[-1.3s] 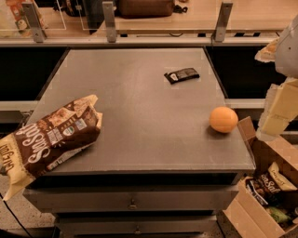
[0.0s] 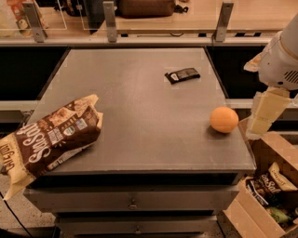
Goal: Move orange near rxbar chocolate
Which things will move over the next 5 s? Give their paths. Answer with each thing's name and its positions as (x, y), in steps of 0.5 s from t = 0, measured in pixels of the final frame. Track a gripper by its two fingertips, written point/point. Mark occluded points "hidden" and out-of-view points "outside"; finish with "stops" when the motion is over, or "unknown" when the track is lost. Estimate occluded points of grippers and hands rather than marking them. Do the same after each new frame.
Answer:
orange: (223, 119) (223, 119) (223, 119) (223, 119) (221, 119) (217, 113) (210, 96) (202, 77) (196, 71) (190, 74) (189, 76)
robot gripper with yellow fingers: (253, 136)/(247, 67) (246, 139)/(241, 76) (240, 141)/(236, 85) (232, 139)/(229, 98) (224, 133)/(222, 108) (222, 127)/(218, 102) (215, 110)/(211, 86) (206, 91)/(203, 67) (199, 84)/(197, 61) (194, 86)/(191, 64) (192, 87)/(190, 67)

